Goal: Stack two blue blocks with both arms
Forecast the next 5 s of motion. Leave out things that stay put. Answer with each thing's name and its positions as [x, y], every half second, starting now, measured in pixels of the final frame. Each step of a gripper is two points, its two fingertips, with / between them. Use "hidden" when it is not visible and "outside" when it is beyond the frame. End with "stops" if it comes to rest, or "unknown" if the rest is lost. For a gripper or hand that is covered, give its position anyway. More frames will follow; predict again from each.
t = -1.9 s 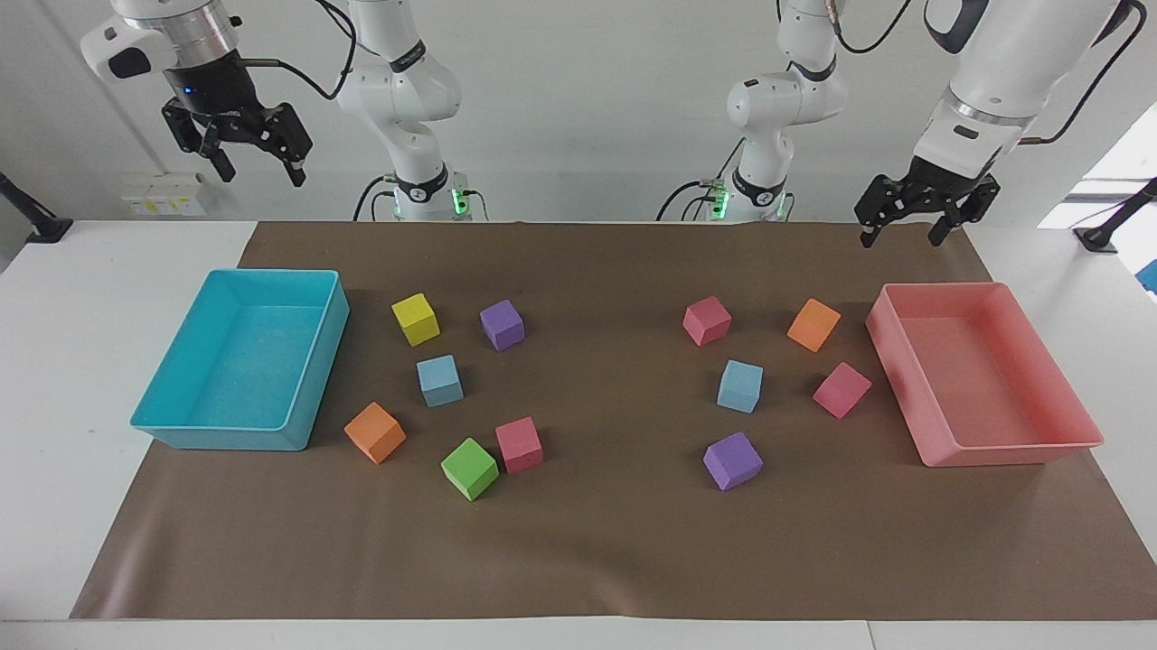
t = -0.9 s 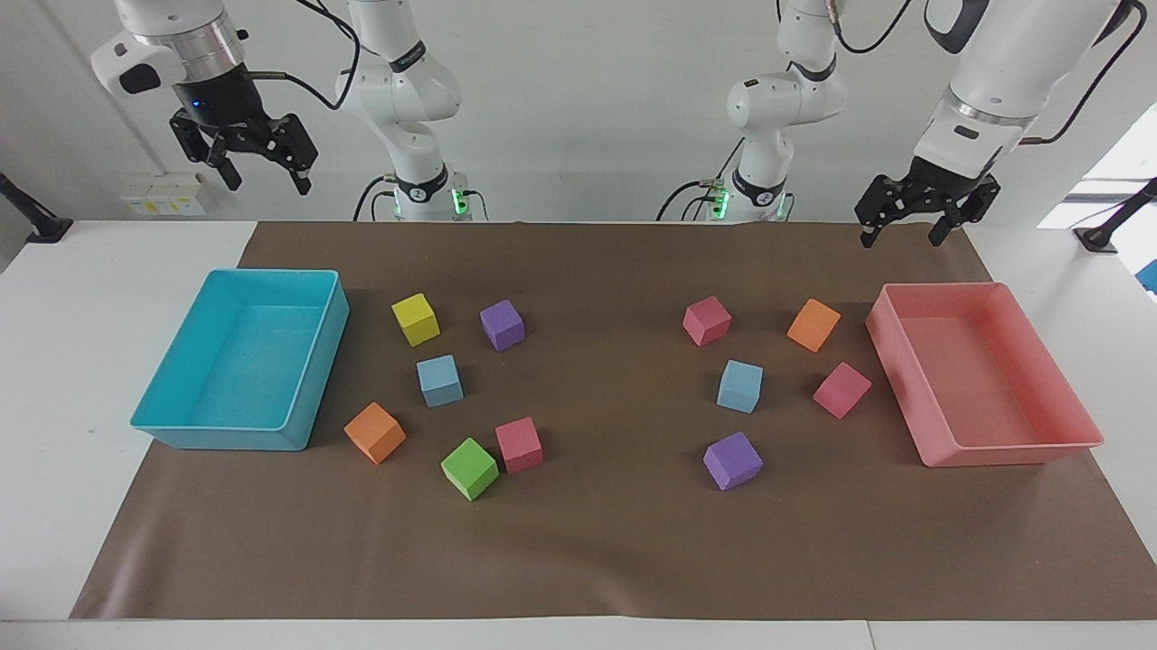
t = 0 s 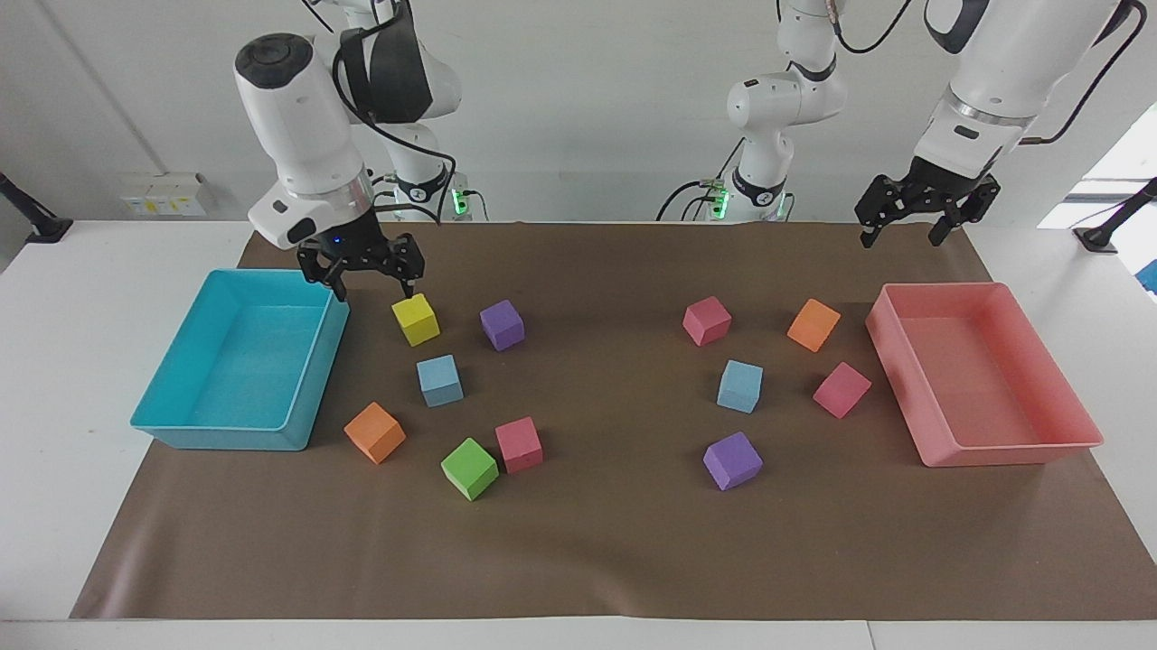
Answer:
blue block: [439, 381] [439, 381] [439, 381] [439, 381] [439, 381] [439, 377] [452, 370] [511, 360] [572, 371] [602, 379] [604, 381]
robot's right gripper: [346, 300]/[407, 298] [390, 357]/[445, 353] [402, 372]/[454, 368] [413, 379]/[462, 371] [416, 380]/[461, 371] [422, 383]/[454, 377] [430, 363]/[464, 360] [495, 354]/[529, 352] [560, 368]/[592, 368] [588, 376]/[619, 375] [587, 378]/[617, 377]

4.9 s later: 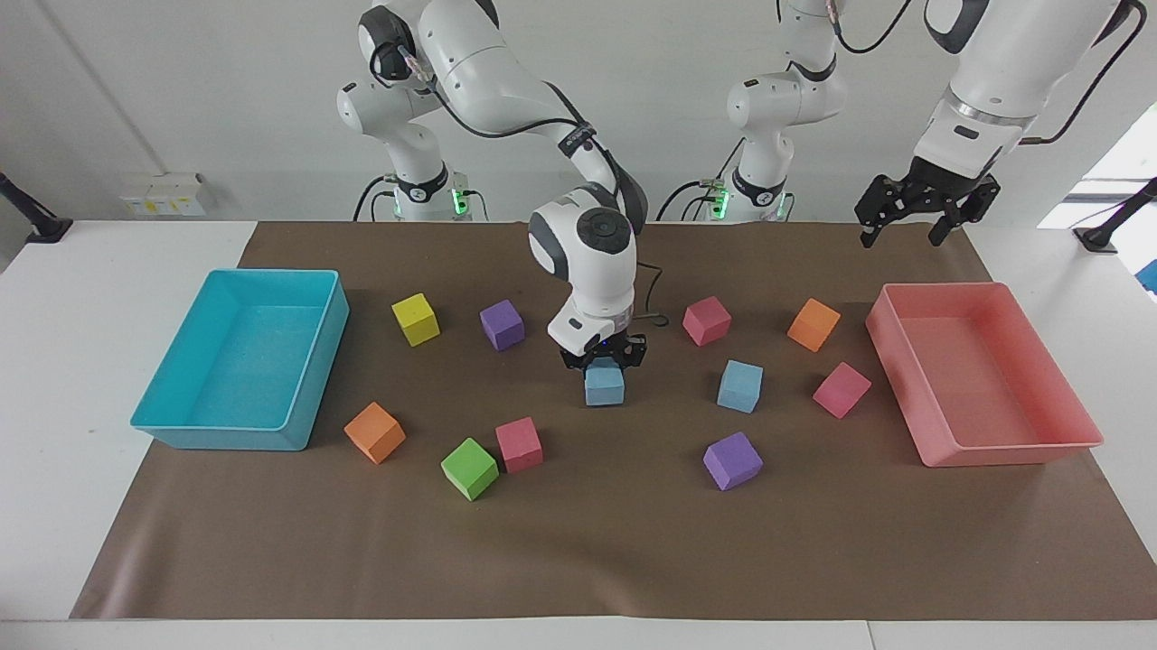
robot's left gripper: [873, 241]/[937, 239] [873, 241]/[937, 239] [873, 241]/[937, 239] [872, 241]/[936, 239] [858, 240]/[923, 240] [787, 286]/[848, 288] [722, 351]/[776, 356] [727, 368]/[781, 376] [720, 381]/[772, 392] stops
robot's right gripper: [587, 378]/[617, 377] [589, 377]/[620, 375] [588, 376]/[618, 374] [578, 373]/[627, 371] [571, 362]/[624, 358] [557, 360]/[594, 347] [553, 359]/[553, 358] [557, 366]/[557, 366] [563, 379]/[564, 379] stops

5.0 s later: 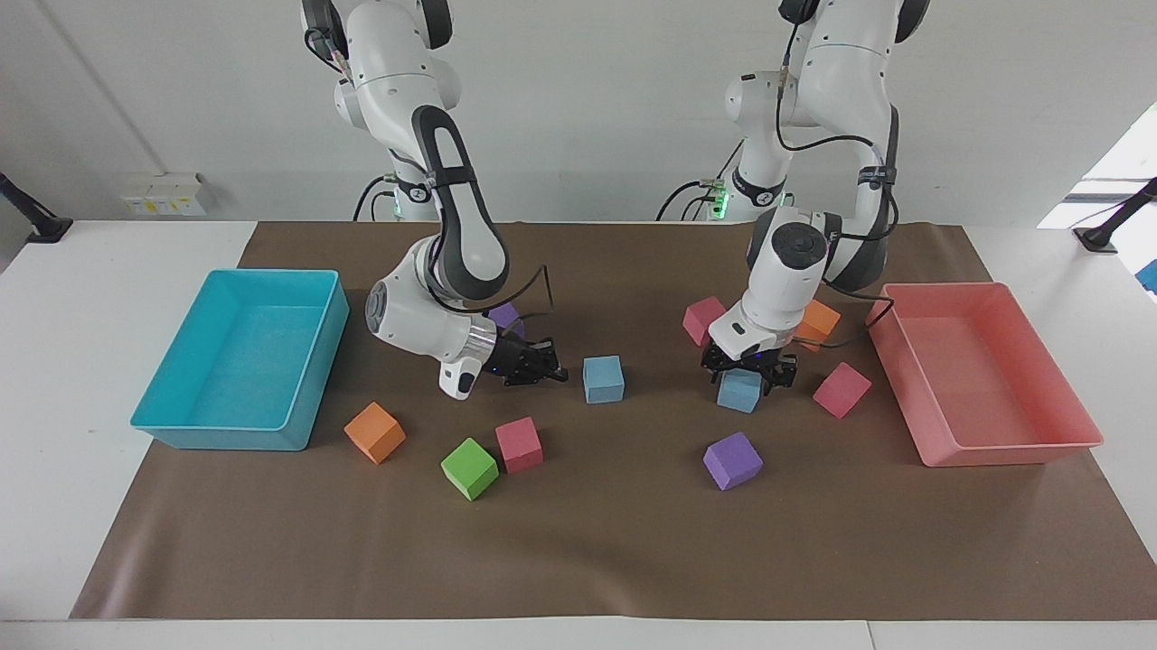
blue block: [739, 386] [740, 390] [732, 387] [693, 372] [649, 356] [619, 349] [608, 356] stops
robot's left gripper: [718, 383]/[767, 394] [728, 389]/[760, 396] [729, 393]/[761, 398] [674, 373]/[706, 373] [626, 355]/[658, 355] [603, 349]/[634, 349] [593, 358]/[623, 357] stops

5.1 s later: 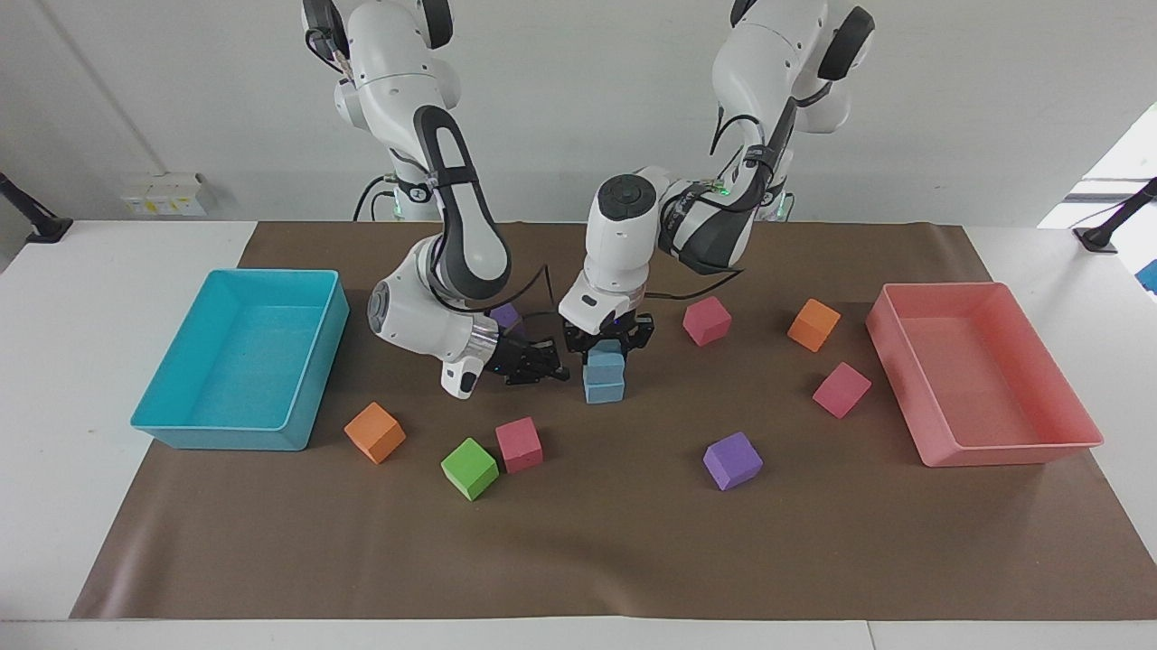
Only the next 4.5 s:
robot's left gripper: [587, 363]/[622, 361] [586, 363]/[623, 360] [580, 359]/[632, 355] [624, 353]/[680, 347] [727, 300]/[786, 294] [821, 274]/[883, 269] [866, 258]/[925, 249] stops
robot's right gripper: [566, 377]/[566, 377] [566, 377]/[566, 377] [567, 377]/[567, 376] [561, 378]/[562, 378] [527, 383]/[538, 374] [458, 380]/[505, 356] [379, 369]/[437, 358] [315, 319]/[380, 315] [280, 249]/[347, 248] [274, 187]/[341, 186]

